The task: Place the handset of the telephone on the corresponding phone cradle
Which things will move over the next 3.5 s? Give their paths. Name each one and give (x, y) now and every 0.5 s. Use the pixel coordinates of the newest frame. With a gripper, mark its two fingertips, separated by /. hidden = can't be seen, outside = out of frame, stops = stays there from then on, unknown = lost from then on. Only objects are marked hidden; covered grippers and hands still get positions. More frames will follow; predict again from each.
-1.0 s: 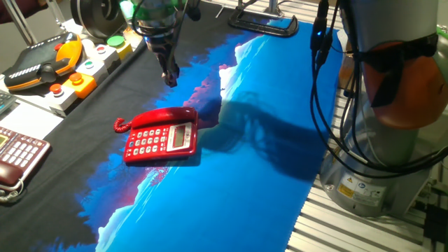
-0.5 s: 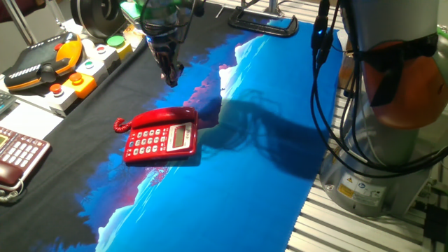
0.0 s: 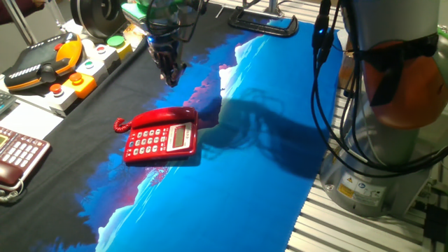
gripper: (172, 83)/(172, 83) (172, 83)/(172, 83) (172, 83)/(172, 83) (172, 79)/(172, 79) (172, 72)/(173, 72) stops

